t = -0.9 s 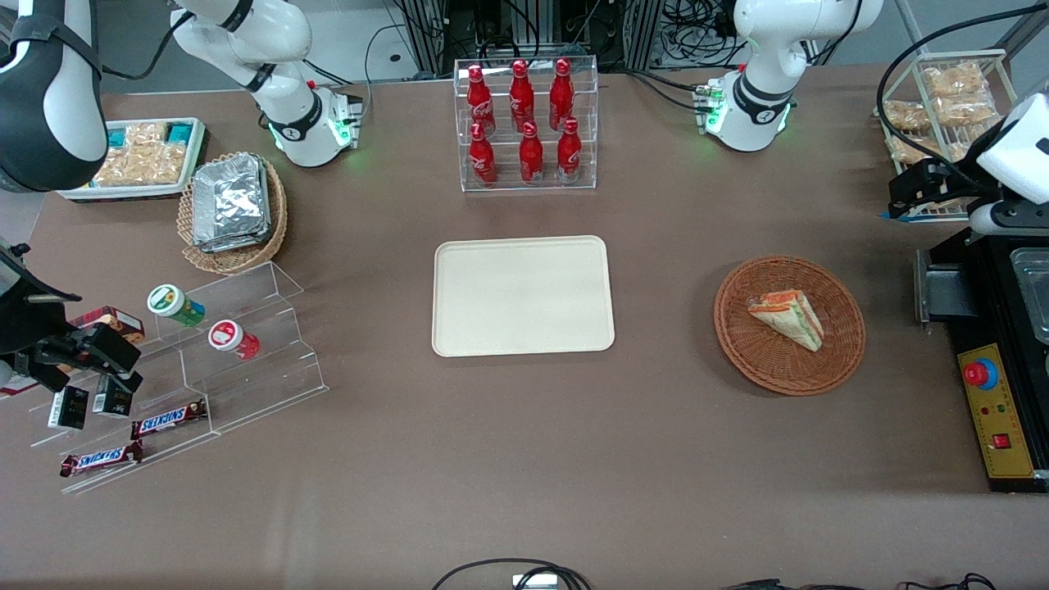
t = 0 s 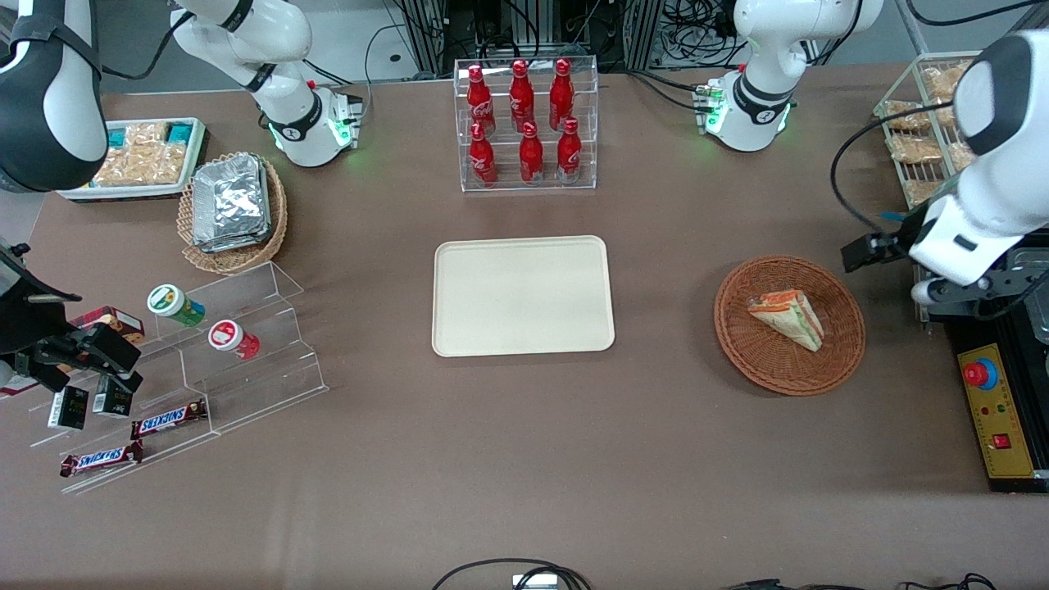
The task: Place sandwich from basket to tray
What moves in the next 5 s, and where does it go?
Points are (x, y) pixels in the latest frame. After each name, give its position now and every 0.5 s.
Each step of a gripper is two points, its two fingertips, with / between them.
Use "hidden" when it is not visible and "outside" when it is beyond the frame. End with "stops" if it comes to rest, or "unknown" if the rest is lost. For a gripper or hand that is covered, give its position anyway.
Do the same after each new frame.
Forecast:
wrapped triangular sandwich: (788, 316) (788, 316) (788, 316) (788, 316) (788, 316) (788, 316) (797, 311) (779, 298) (697, 293) (645, 285) (602, 287)
gripper: (849, 266)/(909, 258) (810, 297)/(856, 278) (803, 305)/(840, 280) (795, 321)/(823, 291) (782, 327)/(806, 297) (784, 324)/(795, 310) (806, 311)/(812, 305) (771, 291)/(781, 287) (685, 269)/(697, 268) (637, 263)/(648, 264) (587, 269)/(597, 271)

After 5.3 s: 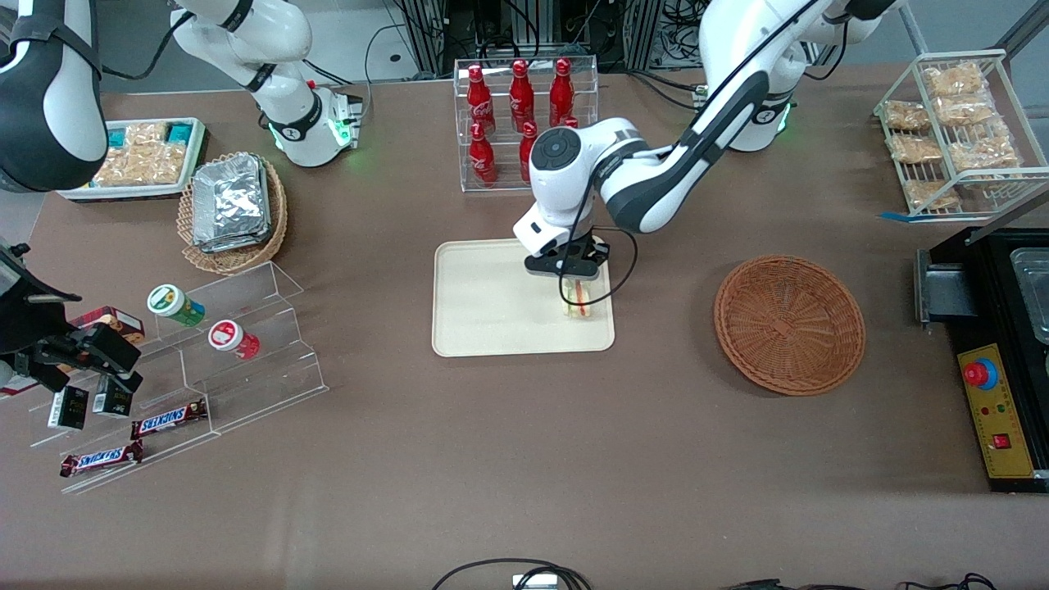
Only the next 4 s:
gripper: (571, 272)/(580, 272) (564, 274)/(573, 275) (565, 276)/(572, 276) (553, 280)/(588, 280) (585, 324)/(631, 312) (675, 359)/(724, 337) (748, 348)/(805, 327) (839, 303)/(905, 289) (913, 234)/(987, 231)

